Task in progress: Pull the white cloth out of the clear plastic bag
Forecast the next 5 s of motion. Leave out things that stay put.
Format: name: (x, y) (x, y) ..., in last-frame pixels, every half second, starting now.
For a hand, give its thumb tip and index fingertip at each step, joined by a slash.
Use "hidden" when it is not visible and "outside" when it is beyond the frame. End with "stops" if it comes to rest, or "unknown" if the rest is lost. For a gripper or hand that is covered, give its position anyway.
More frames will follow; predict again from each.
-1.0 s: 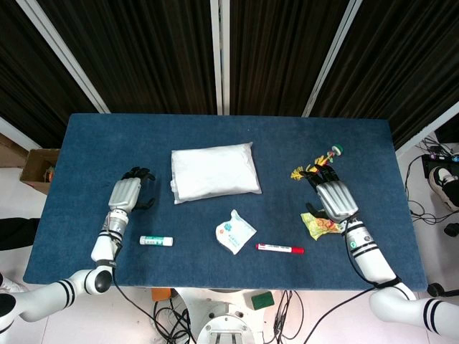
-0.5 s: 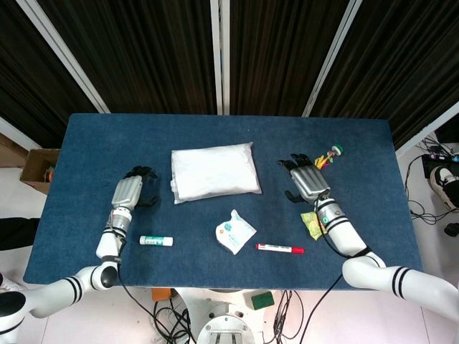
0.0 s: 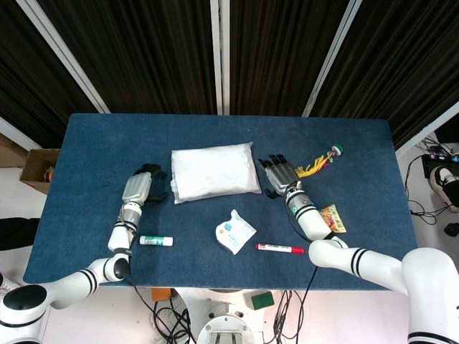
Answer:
white cloth: (215, 172) (216, 175) (217, 183) (224, 196) (226, 194) (227, 193) (224, 194) (218, 197) stops
clear plastic bag: (215, 172) (217, 175) (217, 183) (225, 196) (226, 194) (228, 193) (224, 194) (218, 197) stops
small white printed pouch: (235, 233) (236, 232) (237, 233) (237, 239) stops
left robot hand: (167, 193)/(166, 176) (176, 194)/(175, 175) (184, 205)/(181, 180) (189, 220)/(186, 191) (187, 218)/(185, 188) (188, 214)/(187, 187) (185, 213)/(184, 189) (178, 215)/(177, 196) (176, 215)/(176, 202) stops
right robot hand: (265, 190)/(258, 160) (259, 196)/(251, 166) (253, 209)/(240, 178) (263, 214)/(250, 185) (260, 204)/(248, 174) (258, 201)/(247, 170) (270, 204)/(261, 171) (284, 201)/(275, 168) (274, 174)/(263, 150) (252, 171)/(243, 157) (252, 171)/(246, 158)

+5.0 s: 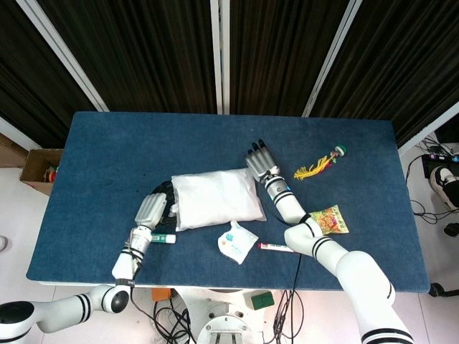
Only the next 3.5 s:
white cloth: (216, 199) (215, 199) (212, 196) (204, 191) (191, 193) (186, 195) stops
clear plastic bag: (217, 199) (216, 199) (218, 196) (237, 190) (268, 191) (282, 192) stops
left robot hand: (175, 216)/(176, 204) (175, 215)/(176, 204) (171, 213)/(171, 201) (163, 208)/(161, 192) (147, 205)/(147, 189) (138, 203)/(136, 181) (112, 204)/(108, 170) (79, 206)/(76, 171)
right robot hand: (252, 171)/(246, 158) (251, 170)/(246, 157) (254, 168)/(249, 155) (280, 164)/(275, 152) (311, 166)/(308, 154) (327, 176)/(324, 154) (351, 192)/(351, 152) (377, 199)/(384, 158)

